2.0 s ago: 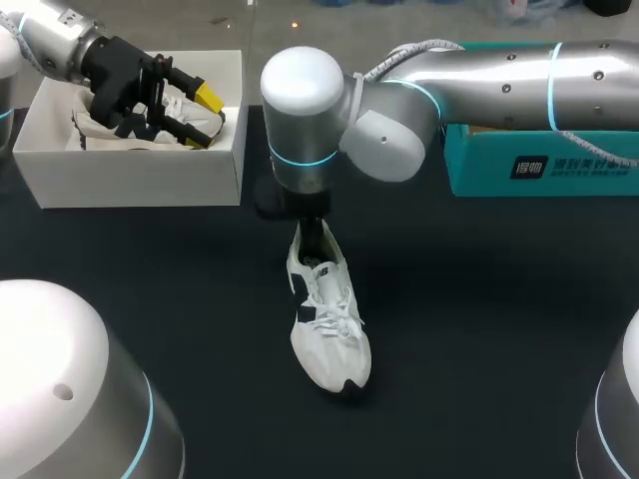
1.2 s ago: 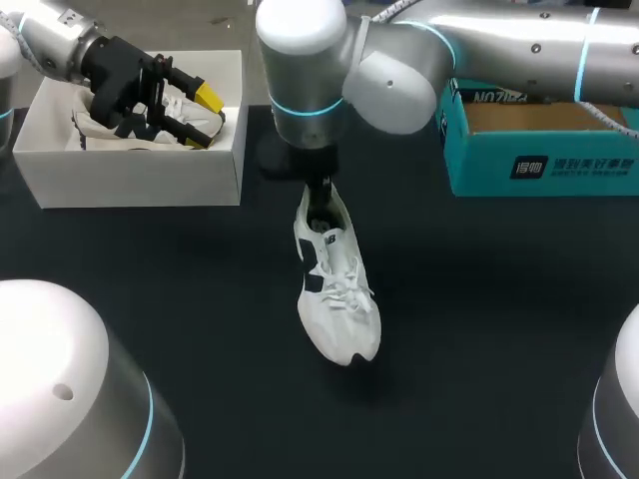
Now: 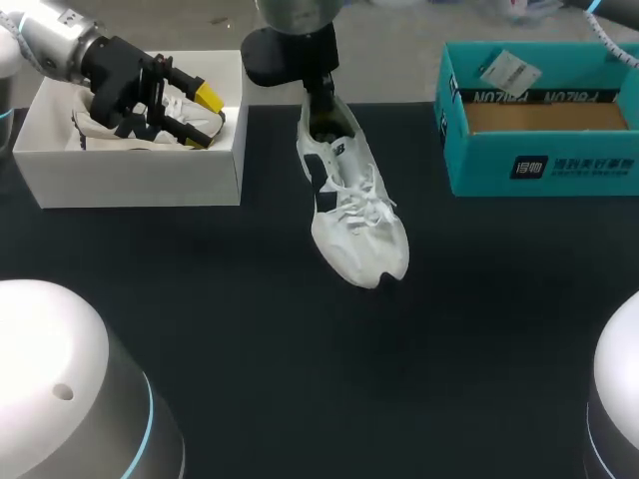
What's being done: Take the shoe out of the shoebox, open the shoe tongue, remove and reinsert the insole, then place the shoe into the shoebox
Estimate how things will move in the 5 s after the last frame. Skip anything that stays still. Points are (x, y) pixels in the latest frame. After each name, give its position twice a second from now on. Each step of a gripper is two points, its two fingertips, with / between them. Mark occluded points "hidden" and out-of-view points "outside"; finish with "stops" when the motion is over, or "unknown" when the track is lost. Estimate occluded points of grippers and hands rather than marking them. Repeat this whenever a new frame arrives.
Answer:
white sneaker with black logo: (353, 196) (372, 175) (456, 130) (500, 127) (544, 114) (607, 85) (635, 83) (637, 91) (633, 85) (607, 64) (588, 41)
robot's right gripper: (323, 114)/(321, 106) (347, 95)/(345, 88) (439, 53)/(437, 46) (476, 52)/(473, 45) (493, 53)/(490, 46) (585, 24)/(583, 18) outside outside outside outside outside

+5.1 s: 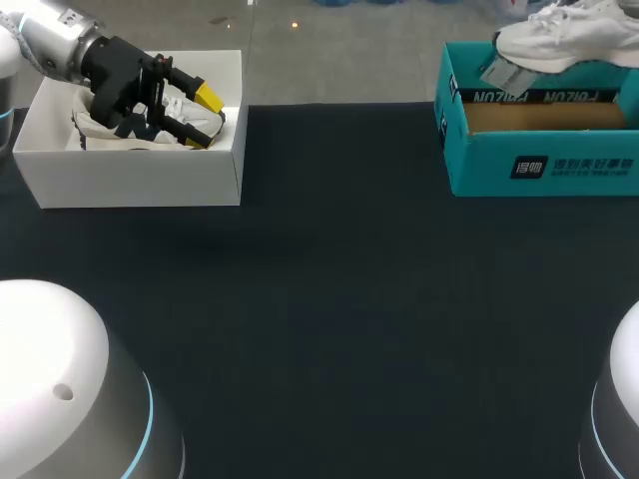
white sneaker with black logo: (584, 36) (577, 52) (573, 83) (567, 111) (563, 131) (562, 140) stops
robot's left gripper: (220, 110)/(211, 143) (220, 110)/(211, 143) (220, 110)/(211, 143) (220, 110)/(211, 143) (220, 110)/(211, 143) (220, 110)/(211, 143) (220, 110)/(211, 143) (220, 110)/(211, 143) (219, 113)/(206, 143) (169, 92)/(139, 115) (126, 91)/(83, 99)
robot's right gripper: outside outside outside outside outside (637, 146)/outside (619, 120)/outside (612, 96)/outside (615, 101)/outside stops

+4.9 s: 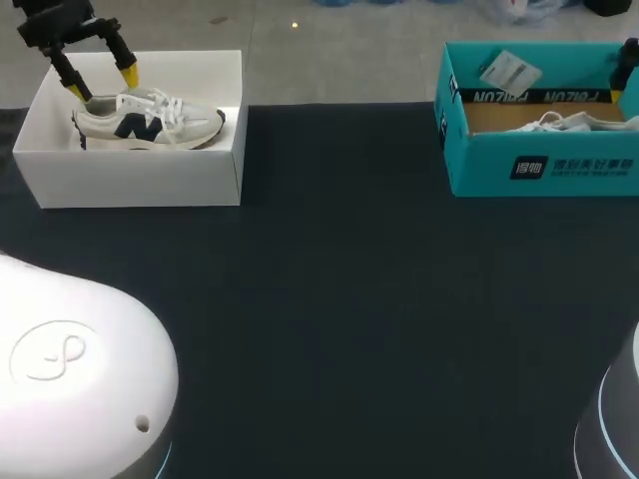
robot's left gripper: (132, 88)/(91, 100) (128, 92)/(81, 95) (120, 84)/(71, 82) (108, 92)/(60, 82) (110, 82)/(62, 75) (93, 82)/(58, 77) (82, 88)/(66, 85) (85, 99)/(66, 97) (93, 107)/(71, 105) (94, 116)/(69, 114) (98, 127)/(68, 125)

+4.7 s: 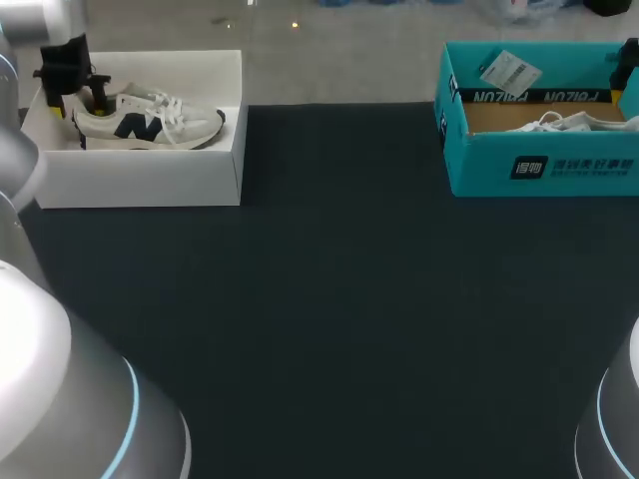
white sneaker with black logo: (147, 121) (143, 111) (140, 101) (130, 48) (124, 14) (124, 9) (156, 31) (198, 72) (238, 118) (277, 165) (316, 212)
robot's left gripper: (97, 120)/(67, 118) (92, 127)/(75, 126) (75, 101)/(66, 101) (60, 58)/(50, 58) (47, 17)/(36, 17) (47, 16)/(36, 17) (76, 31)/(65, 30) (110, 80)/(98, 79) (169, 134)/(156, 133) (200, 176)/(187, 174) (222, 202)/(210, 200)

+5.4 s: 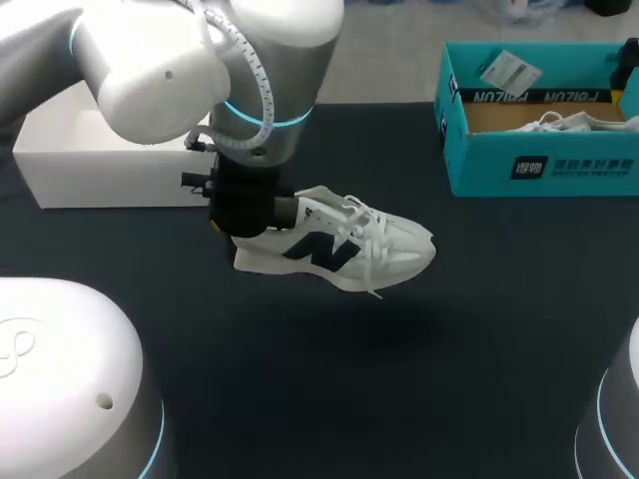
white sneaker with black logo: (330, 238) (340, 279) (341, 298) (346, 307) stops
robot's left gripper: (233, 227)/(222, 226) (250, 263)/(239, 262) (255, 286)/(244, 286) (261, 299)/(251, 298) (286, 273)/(245, 275) (241, 221)/(190, 241) (224, 205)/(180, 237) (214, 201)/(186, 244) (212, 218)/(198, 263) (249, 249)/(239, 291) (272, 268)/(260, 307)

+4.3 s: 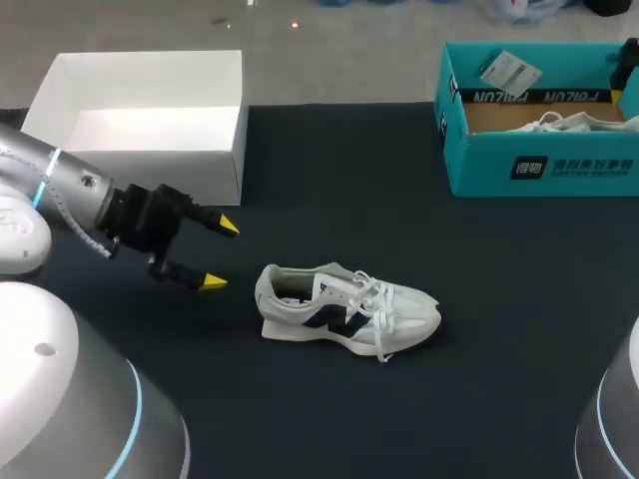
robot's left gripper: (233, 236)/(222, 281) (270, 261)/(259, 302) (281, 275)/(269, 315) (289, 286)/(282, 327) (287, 289)/(285, 325) (272, 295)/(274, 332) stops
robot's right gripper: (615, 103)/outside (615, 103)/outside (615, 103)/outside (615, 103)/outside (615, 103)/outside (615, 103)/outside (615, 103)/outside (532, 142)/(585, 146) (457, 214)/(512, 218) (399, 264)/(455, 266) (387, 262)/(443, 262)

